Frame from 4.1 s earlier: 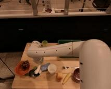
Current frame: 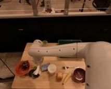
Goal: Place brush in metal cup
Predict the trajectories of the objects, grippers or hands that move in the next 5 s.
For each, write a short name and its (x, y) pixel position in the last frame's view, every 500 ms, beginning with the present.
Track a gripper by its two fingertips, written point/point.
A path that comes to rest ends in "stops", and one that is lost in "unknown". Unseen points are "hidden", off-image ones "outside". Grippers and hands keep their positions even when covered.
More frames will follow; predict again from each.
white dish brush with black bristles: (37, 70) (36, 71) (34, 72) (33, 74) (33, 75) (32, 75) (31, 76) (30, 77) (30, 76) (31, 75) (38, 76)
robot's right gripper: (39, 66)/(37, 66) (37, 66)/(36, 66) (35, 68)/(34, 68) (33, 70)/(33, 70) (33, 71)/(32, 71) (33, 71)/(32, 71) (32, 72)/(31, 72) (31, 73)/(30, 73) (34, 73)/(27, 72) (37, 72)/(24, 70) (37, 72)/(24, 70)

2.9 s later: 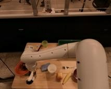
white dish brush with black bristles: (32, 76) (30, 77) (30, 76) (31, 75) (36, 75) (44, 78) stops
robot's right gripper: (32, 72)/(31, 72) (31, 73)/(31, 72) (33, 73)/(28, 72) (37, 72)/(24, 70) (37, 72)/(24, 70) stops

